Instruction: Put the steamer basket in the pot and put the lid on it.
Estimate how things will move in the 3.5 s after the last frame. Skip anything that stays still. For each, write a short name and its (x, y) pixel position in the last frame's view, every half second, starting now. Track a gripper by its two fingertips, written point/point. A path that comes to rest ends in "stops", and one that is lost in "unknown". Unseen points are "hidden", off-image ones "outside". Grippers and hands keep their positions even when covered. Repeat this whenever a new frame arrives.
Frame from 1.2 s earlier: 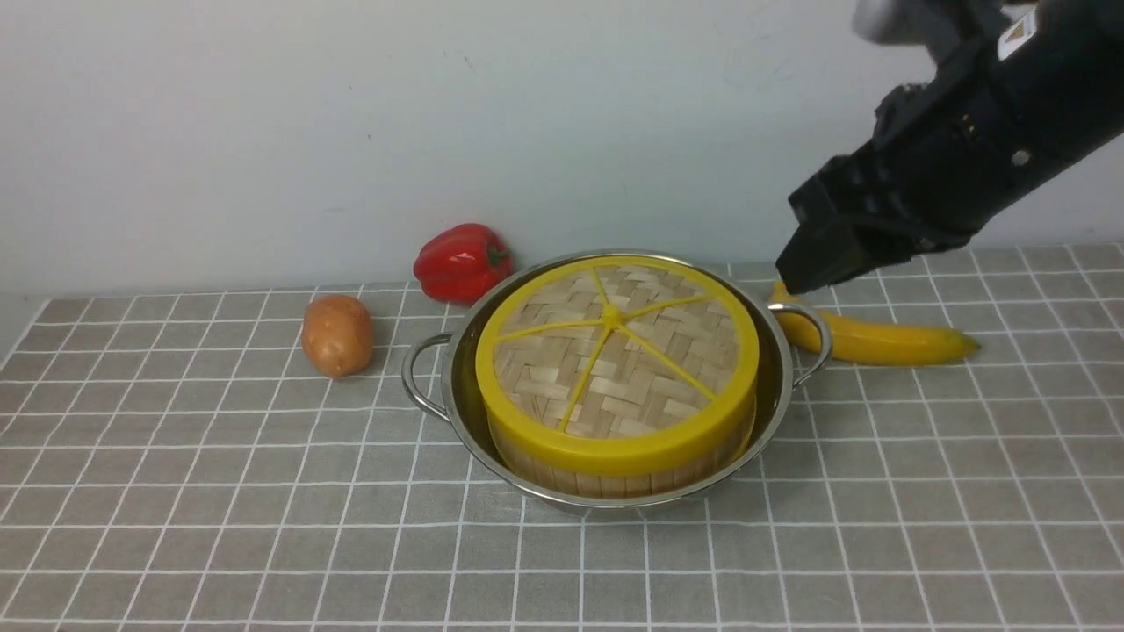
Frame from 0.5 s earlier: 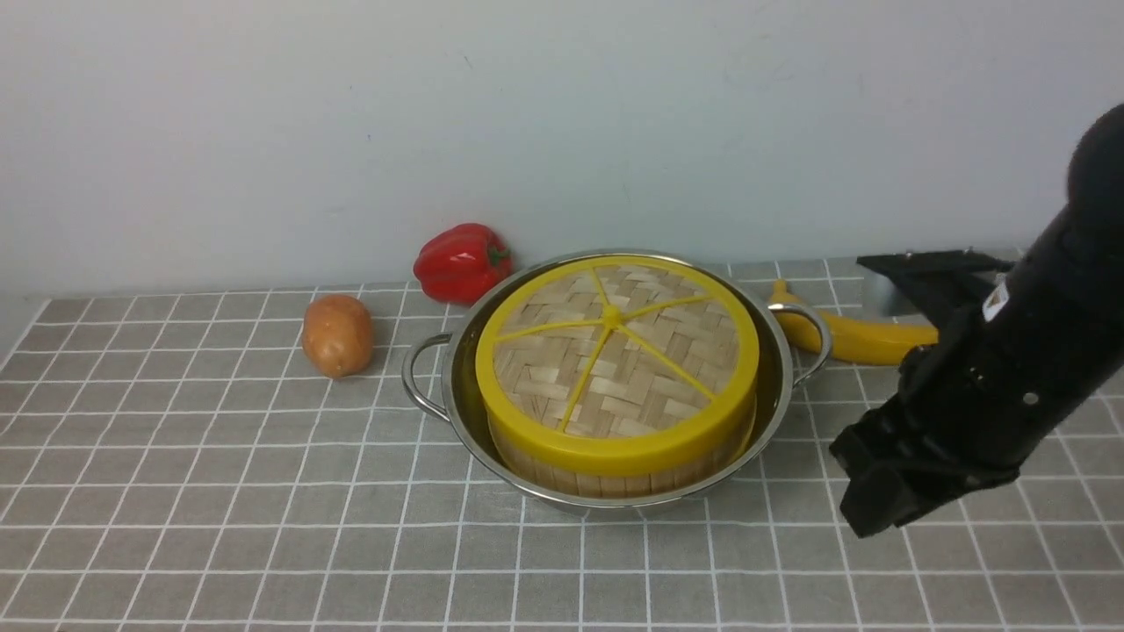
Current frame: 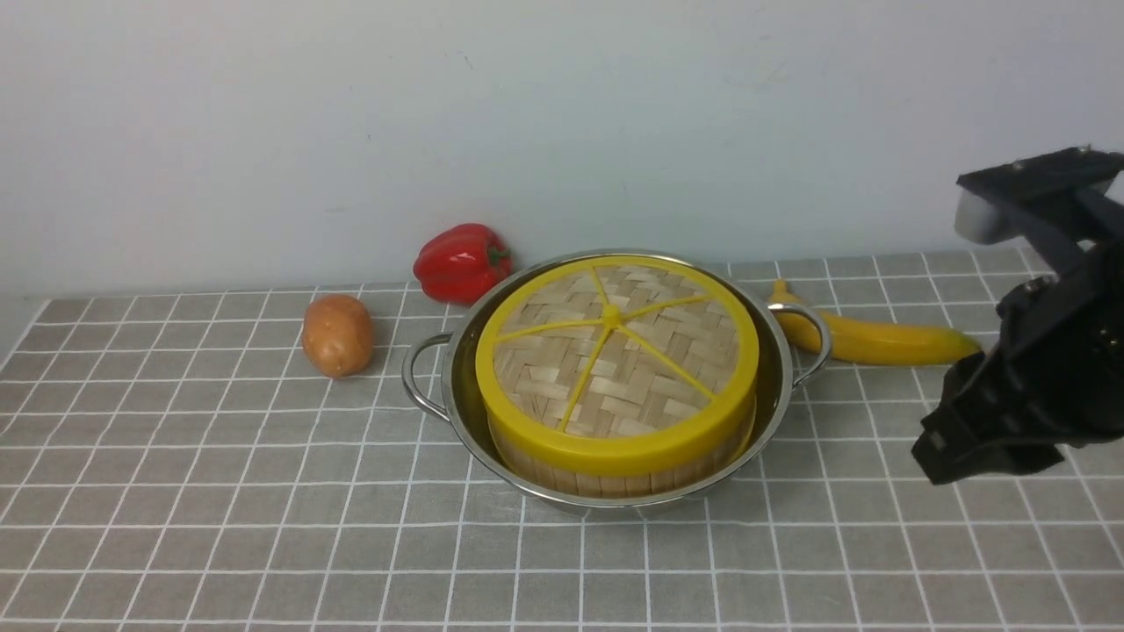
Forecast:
robot's right gripper: (929, 461)/(963, 449) (906, 512)/(938, 499) (1041, 320)/(1082, 302) outside outside outside stops

